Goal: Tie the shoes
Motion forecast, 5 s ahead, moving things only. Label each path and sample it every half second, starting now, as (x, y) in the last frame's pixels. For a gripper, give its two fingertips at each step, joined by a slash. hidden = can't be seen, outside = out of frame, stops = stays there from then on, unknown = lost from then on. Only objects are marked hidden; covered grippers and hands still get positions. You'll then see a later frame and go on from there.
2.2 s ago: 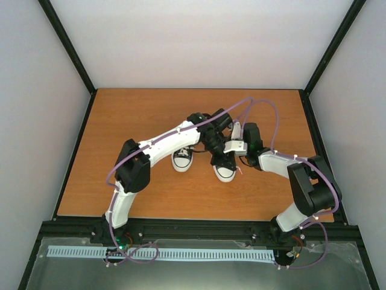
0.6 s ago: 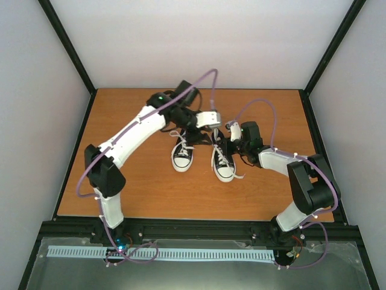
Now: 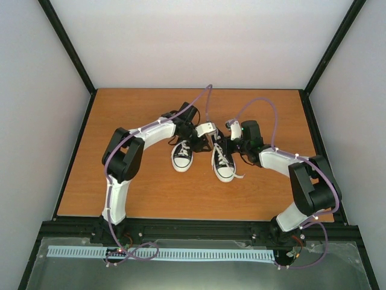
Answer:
robot's left gripper: (208, 143)/(211, 151) (216, 143)/(218, 147) (219, 146)/(220, 153) (220, 147)/(221, 153) (221, 147)/(222, 151) (222, 149)/(222, 149) (222, 149)/(222, 149) (222, 148)/(222, 149) (223, 146)/(224, 149) stops
robot's right gripper: (217, 141)/(218, 141) (217, 140)/(218, 140) (217, 140)/(218, 140) (218, 139)/(218, 139) (218, 139)/(219, 139) (218, 139)/(225, 138) (228, 139)/(235, 138) (225, 148)/(229, 147) stops

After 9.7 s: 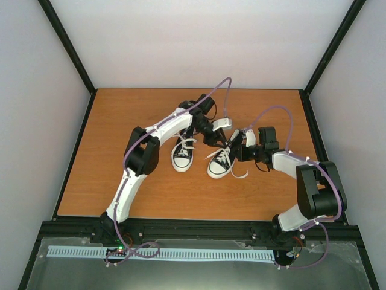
robot's left gripper: (226, 142)/(226, 148) (228, 145)/(228, 145) (224, 147)/(224, 147) (225, 147)/(225, 147) (223, 145)/(223, 145) (223, 145)/(223, 145) (223, 145)/(223, 145) (220, 144)/(220, 145) (218, 145)/(213, 158) (225, 141)/(219, 155) (228, 145)/(223, 156)
robot's right gripper: (231, 151)/(232, 151) (233, 149)/(233, 149) (229, 146)/(233, 146) (225, 146)/(228, 145) (228, 144)/(229, 144) (225, 146)/(227, 146) (229, 145)/(230, 144) (229, 148)/(230, 148) (229, 148)/(229, 148) (229, 148)/(230, 148) (234, 149)/(234, 149)

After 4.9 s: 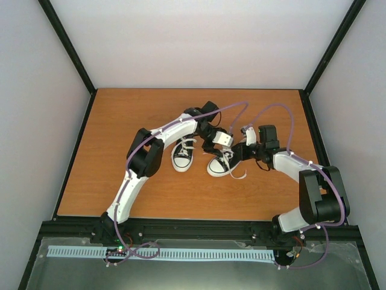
black sneaker with white laces: (228, 157) (229, 157) (230, 157) (228, 158) (225, 162) (221, 165) stops
robot's left gripper: (228, 145)/(222, 157) (228, 146)/(224, 157) (215, 135)/(215, 145) (212, 155)/(214, 161) (213, 162)/(215, 167) (211, 168)/(213, 174) (206, 167)/(204, 177) (189, 75)/(205, 92) (205, 141)/(212, 153) (208, 147)/(214, 158) (215, 158)/(218, 164)
robot's right gripper: (232, 148)/(233, 148) (234, 149)/(237, 149) (248, 143)/(256, 144) (249, 155)/(255, 156) (237, 155)/(242, 156) (231, 166)/(236, 167) (231, 160)/(238, 160) (250, 132)/(273, 132) (239, 143)/(257, 144) (235, 152)/(249, 155) (232, 155)/(244, 158)

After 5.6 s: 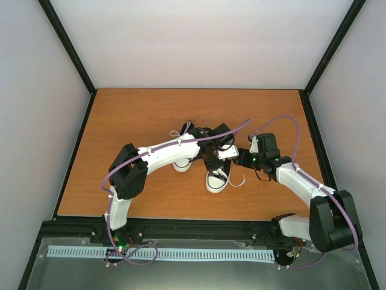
robot's left gripper: (215, 159)/(217, 166) (214, 162)/(216, 166) (215, 163)/(215, 163) (218, 153)/(218, 153) (217, 156)/(217, 156) (215, 152)/(215, 153) (214, 153)/(214, 153) (212, 156)/(212, 156) (210, 154)/(210, 155) (211, 147)/(211, 165) (223, 147)/(217, 164)
robot's right gripper: (231, 156)/(243, 158) (232, 156)/(244, 158) (232, 156)/(244, 159) (227, 155)/(236, 156) (224, 155)/(232, 155) (222, 154)/(228, 154) (222, 155)/(226, 155) (225, 155)/(225, 155) stops

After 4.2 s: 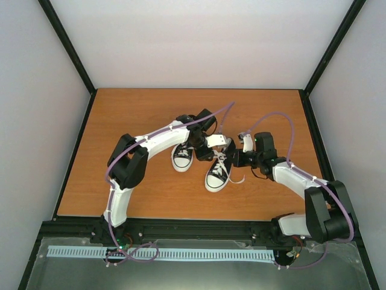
robot's left gripper: (209, 152)/(211, 160) (218, 146)/(214, 165) (223, 149)/(217, 165) (222, 151)/(220, 160) (224, 152)/(223, 157) (223, 156)/(223, 156) (222, 155)/(222, 155) (220, 155)/(220, 155) (220, 155)/(220, 156) (219, 155)/(219, 155) (218, 152)/(218, 155)

